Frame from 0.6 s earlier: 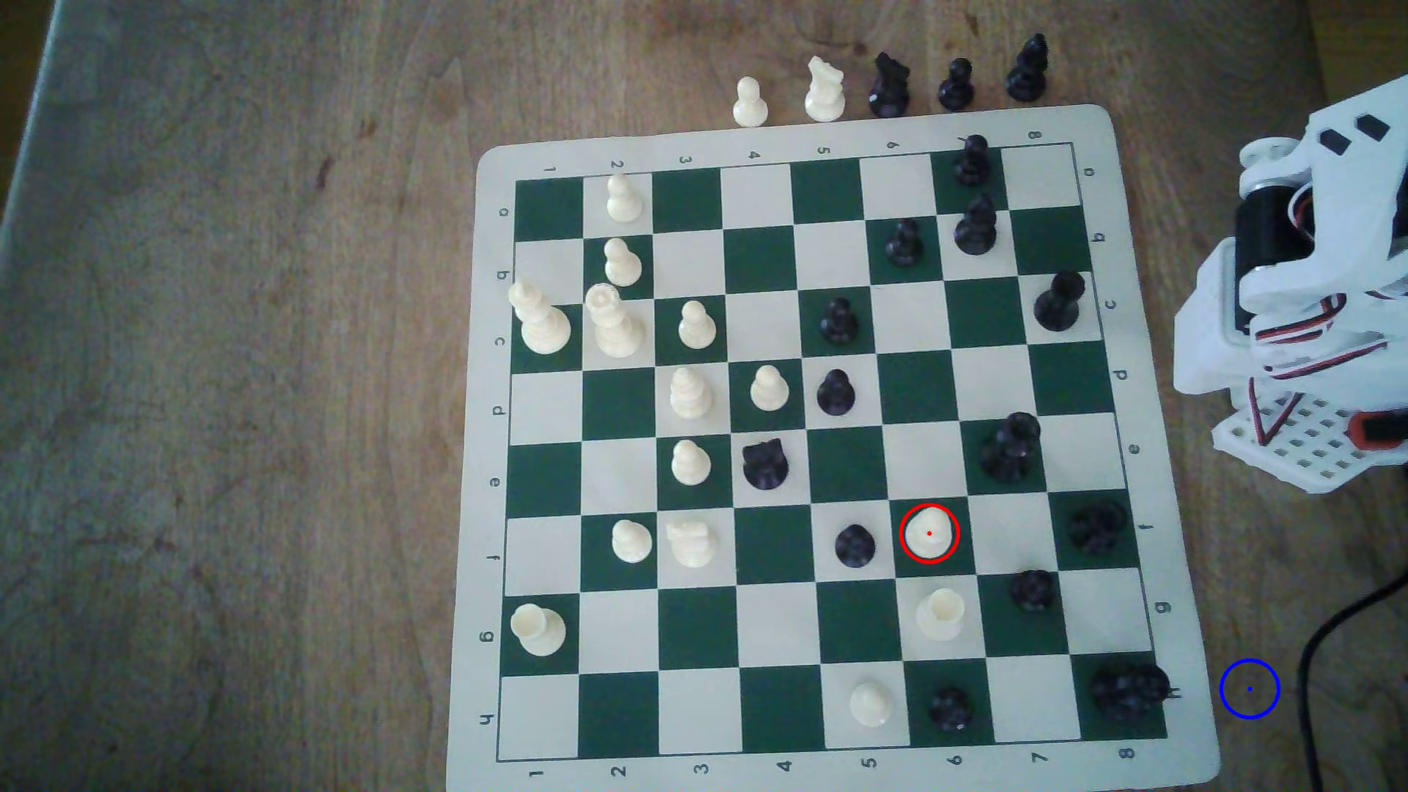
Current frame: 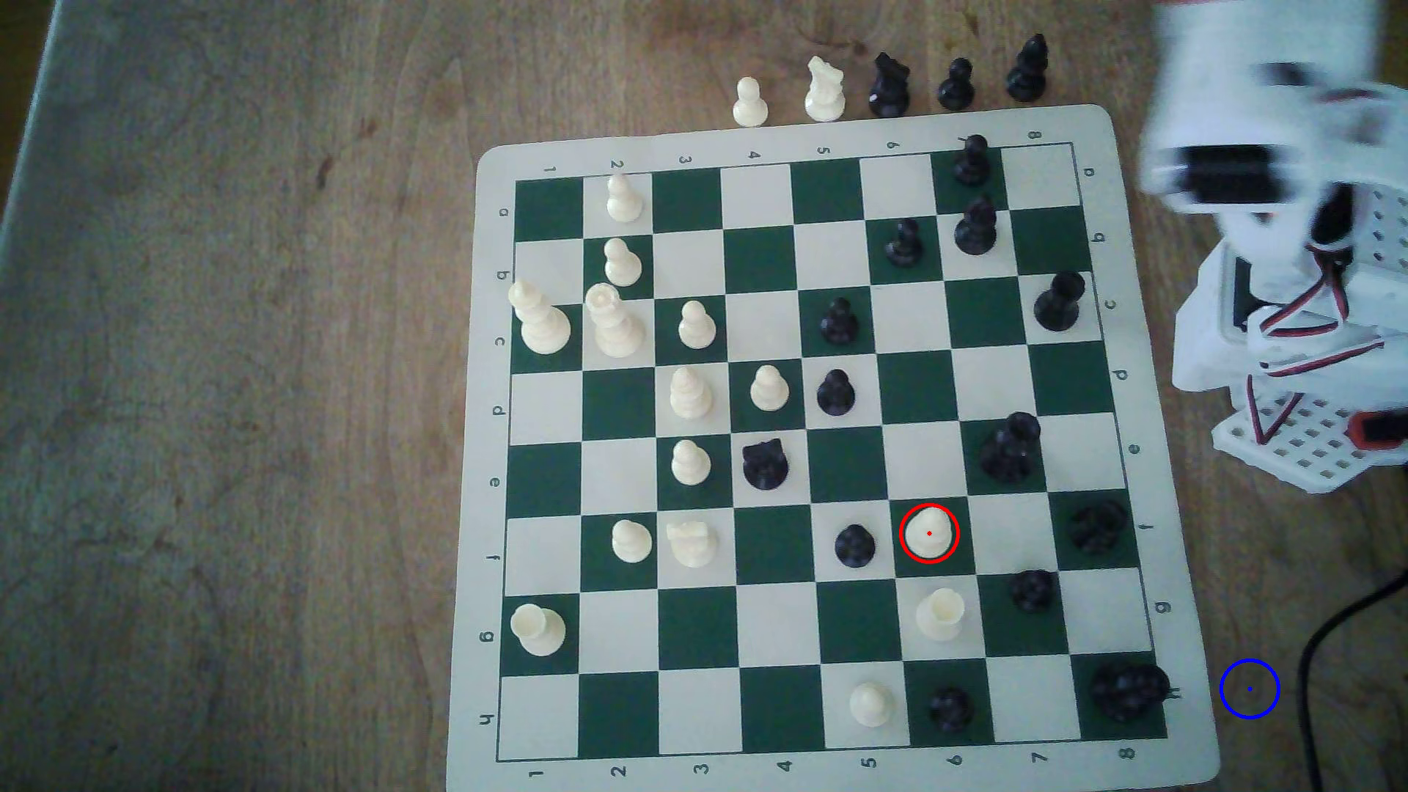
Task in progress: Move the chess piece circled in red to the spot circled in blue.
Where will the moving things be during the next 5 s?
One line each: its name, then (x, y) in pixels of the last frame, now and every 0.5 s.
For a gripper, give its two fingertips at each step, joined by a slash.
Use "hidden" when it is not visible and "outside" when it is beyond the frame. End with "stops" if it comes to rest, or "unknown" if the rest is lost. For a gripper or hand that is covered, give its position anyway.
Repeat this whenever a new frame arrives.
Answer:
gripper: outside (905, 116)/(905, 117) (995, 405)/(1008, 426) (976, 492)/(1003, 524) (943, 514)/(967, 541) (916, 513)/(939, 539) (914, 517)/(936, 542) (895, 527)/(916, 549) (905, 524)/(925, 546) (918, 520)/(930, 532) (970, 514)/(983, 527)

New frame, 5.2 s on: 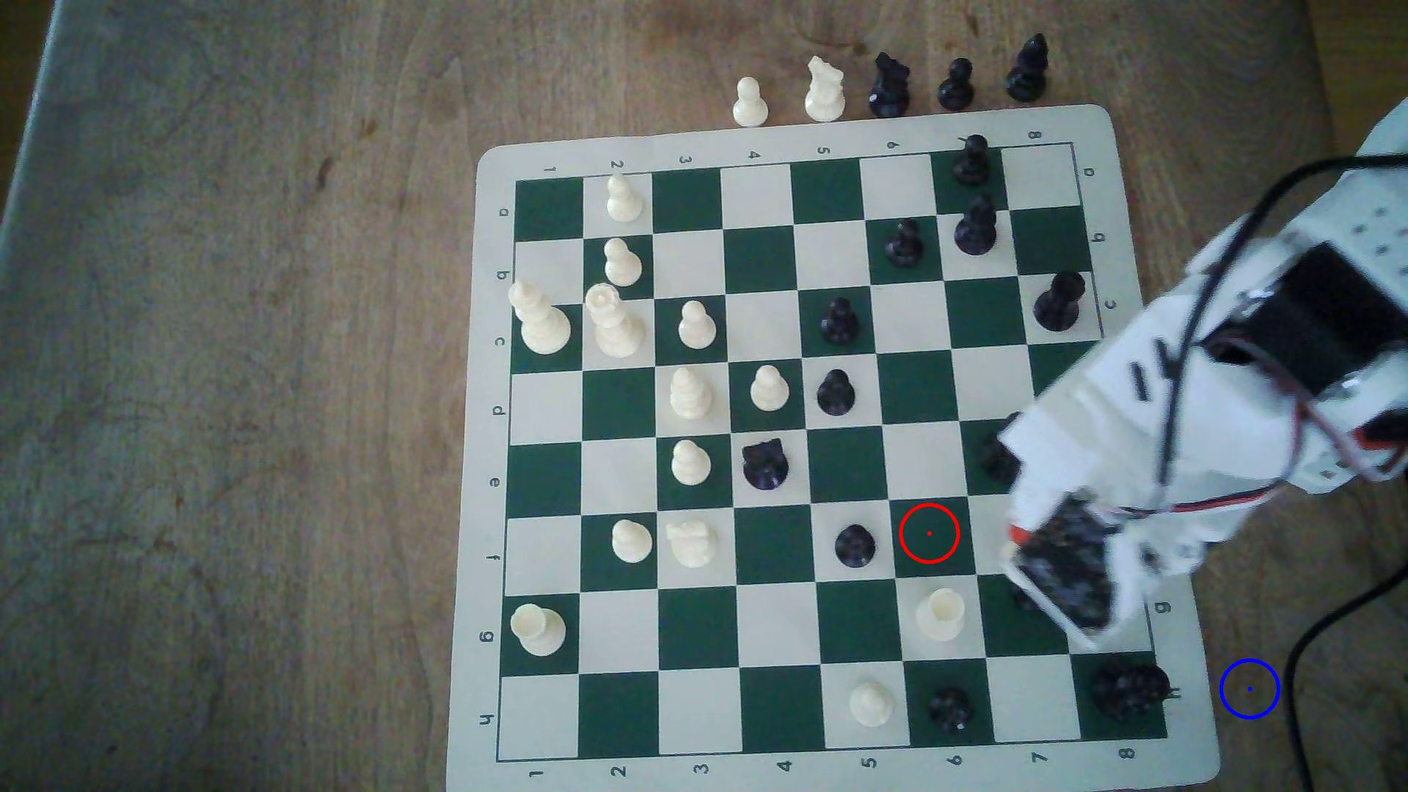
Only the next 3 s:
gripper: (1019, 548)/(1034, 561) (1189, 655)/(1209, 662) (1235, 704)/(1255, 708) (1236, 709)/(1255, 713) (1252, 704)/(1270, 706) (1251, 691)/(1269, 692) (1242, 712)/(1260, 714)

